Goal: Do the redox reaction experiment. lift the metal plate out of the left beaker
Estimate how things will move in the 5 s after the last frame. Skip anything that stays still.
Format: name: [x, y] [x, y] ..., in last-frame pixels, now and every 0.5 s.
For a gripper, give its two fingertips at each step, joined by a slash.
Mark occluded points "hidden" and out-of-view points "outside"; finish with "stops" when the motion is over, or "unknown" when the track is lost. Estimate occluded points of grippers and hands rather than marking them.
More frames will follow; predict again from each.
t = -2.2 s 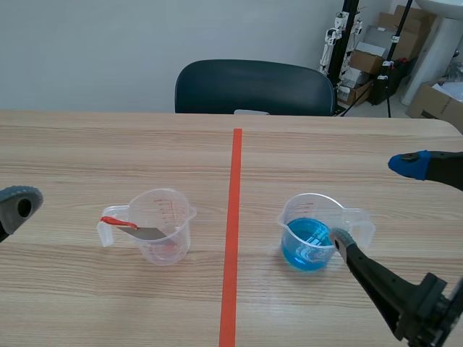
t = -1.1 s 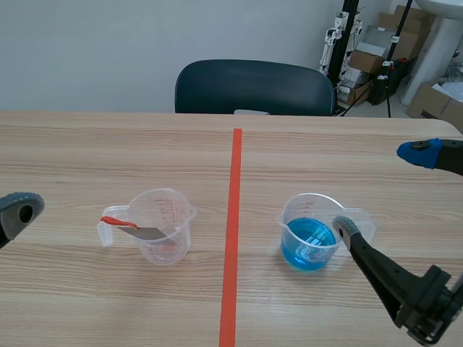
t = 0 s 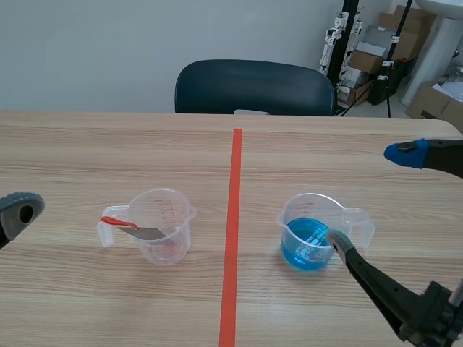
robot's left gripper: outside/[17, 181] outside/[17, 181] outside outside outside outside outside outside outside stops
robot's right gripper: [341, 235]/[396, 156] [315, 235]/[362, 146] [285, 234]/[327, 138] [241, 265]/[274, 154] [205, 250]/[237, 135] [178, 251]/[210, 147] [143, 262]/[181, 165] [96, 257]/[145, 163] [109, 265]/[141, 195] [116, 249]/[137, 202] [114, 237]/[134, 193]

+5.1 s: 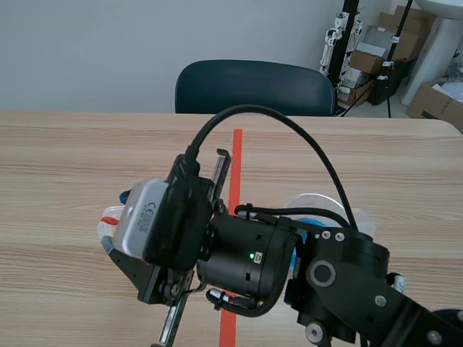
metal plate with orange strap: [142, 232] [142, 232] [142, 229] [152, 212] [154, 200] [159, 196] [164, 194] [164, 187] [161, 166] [158, 145] [169, 128]
robot's right gripper: [112, 237]/[128, 200] [113, 219]/[114, 217] [116, 214]/[118, 212] [140, 169]/[141, 167] [138, 149]/[140, 148] [152, 138]/[154, 137] [153, 138]/[154, 137] [141, 121]/[143, 120] [137, 81]/[139, 80] [142, 56]/[144, 55] [158, 27]/[160, 26]

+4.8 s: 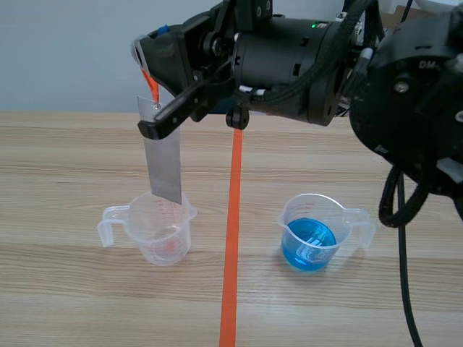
metal plate with orange strap: [161, 145] [181, 104] [164, 117] [176, 95] [160, 97] [141, 94] [134, 91] stops
robot's right gripper: [146, 47]/[148, 46] outside outside outside outside outside outside outside stops

